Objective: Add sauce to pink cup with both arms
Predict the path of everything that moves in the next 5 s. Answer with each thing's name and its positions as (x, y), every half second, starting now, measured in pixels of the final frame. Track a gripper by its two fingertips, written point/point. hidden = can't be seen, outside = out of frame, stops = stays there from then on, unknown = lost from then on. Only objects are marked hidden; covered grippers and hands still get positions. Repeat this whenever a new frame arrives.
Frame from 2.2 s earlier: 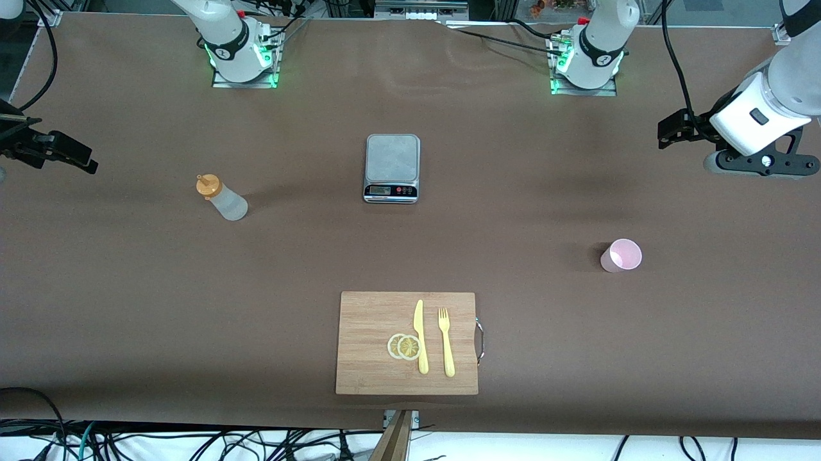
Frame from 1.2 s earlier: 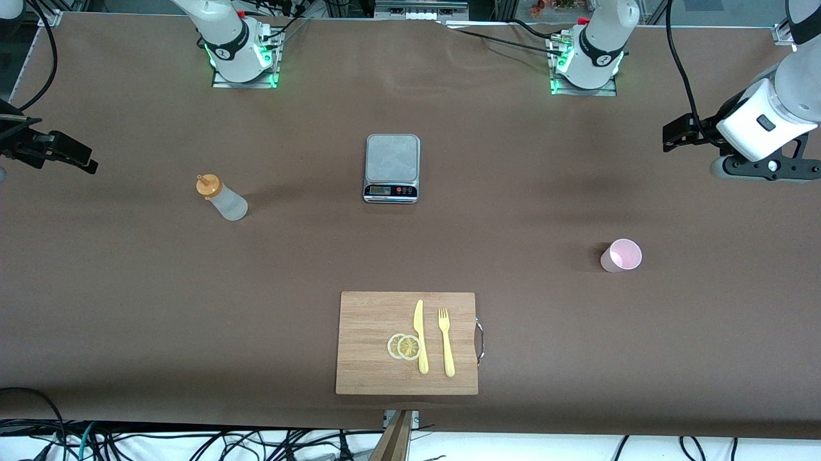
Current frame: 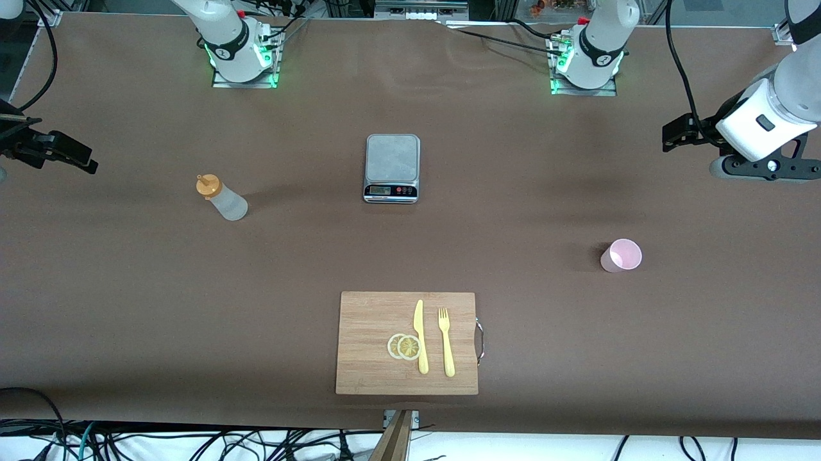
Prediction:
pink cup: (621, 255) (621, 255) (621, 255) (621, 255) (621, 255) (621, 255) (621, 255) (621, 255) (622, 256) (599, 258) (524, 236)
robot's left gripper: (666, 146)/(718, 150) (666, 146)/(718, 150) (665, 150)/(716, 153) (665, 181)/(711, 182) (645, 228)/(688, 231) (630, 253)/(668, 256) (633, 257)/(669, 261) (628, 256)/(660, 260) (631, 257)/(644, 259) (626, 261)/(628, 261) (533, 238)/(534, 238)

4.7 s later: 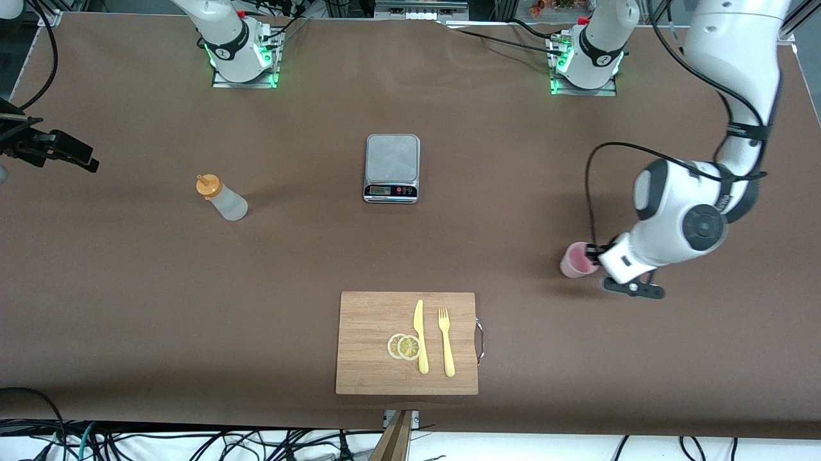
pink cup: (580, 260) (475, 215) hidden hidden hidden hidden (395, 158) stops
robot's left gripper: (591, 260)/(592, 260) (488, 214)/(489, 214) (428, 167)/(430, 167) (410, 158)/(412, 159) (405, 156)/(409, 157) (391, 151)/(419, 156) (450, 162)/(493, 162) (611, 186)/(656, 186) (671, 166)/(718, 168) (665, 148)/(712, 150) (655, 140)/(704, 143)
robot's right gripper: (44, 162)/(93, 167) (45, 162)/(93, 167) (45, 162)/(93, 167) (45, 162)/(93, 167) (46, 162)/(94, 167) (84, 186)/(129, 175) (128, 215)/(149, 183) (166, 221)/(169, 184) (200, 214)/(199, 181) (217, 207)/(215, 175) (236, 205)/(231, 174)

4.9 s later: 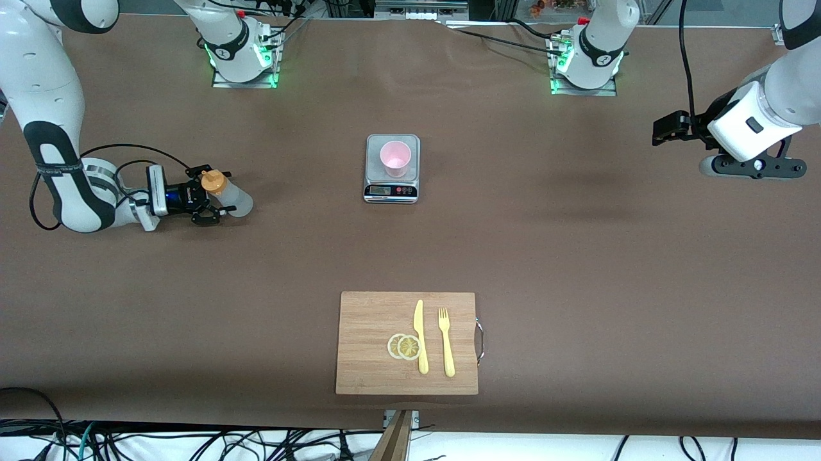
sauce bottle with orange cap: (228, 195) (228, 198) (228, 202) (242, 210) (272, 205) (301, 187) hidden (332, 158) (337, 154) stops
robot's right gripper: (235, 205)/(230, 174) (243, 206)/(237, 175) (247, 205)/(243, 188) (259, 209)/(255, 197) (286, 208)/(283, 198) (314, 186)/(313, 176) (330, 171)/(330, 161) (332, 162)/(332, 152) stops

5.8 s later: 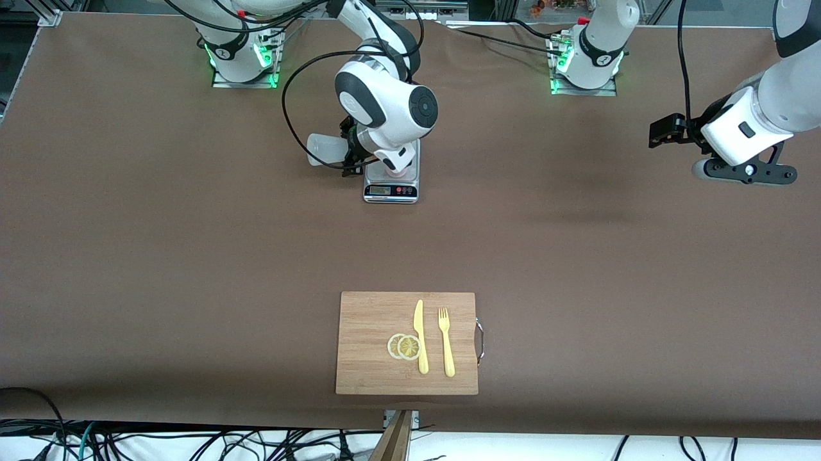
sauce bottle with orange cap: (343, 152) hidden hidden (243, 211) (223, 211) (221, 210) stops
robot's right gripper: (338, 160)/(337, 150) (330, 179)/(329, 169) (305, 203)/(303, 192) (260, 214)/(257, 203) (242, 210)/(240, 201) (240, 209)/(238, 200) (234, 216)/(228, 192) (189, 220)/(179, 187) (143, 225)/(145, 186) (127, 215)/(157, 184) (122, 197)/(166, 187)

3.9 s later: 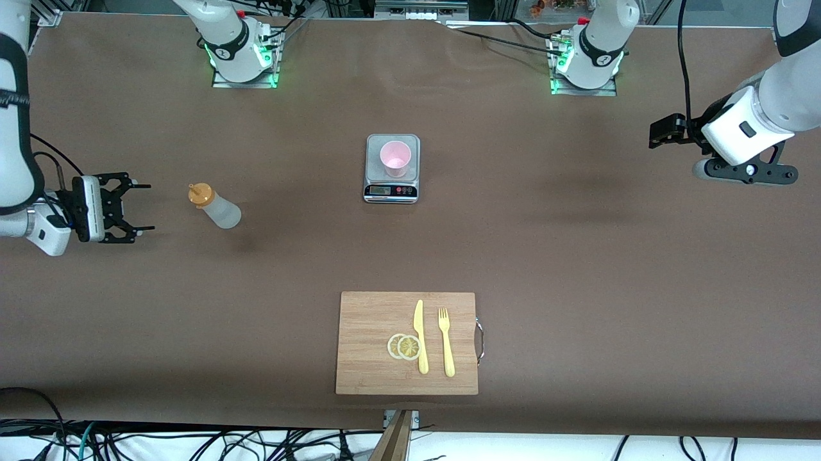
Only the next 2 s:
robot's right gripper: (152, 225)/(149, 187) (127, 219)/(149, 183) (125, 204)/(167, 188) (98, 169)/(144, 177) (51, 154)/(99, 161)

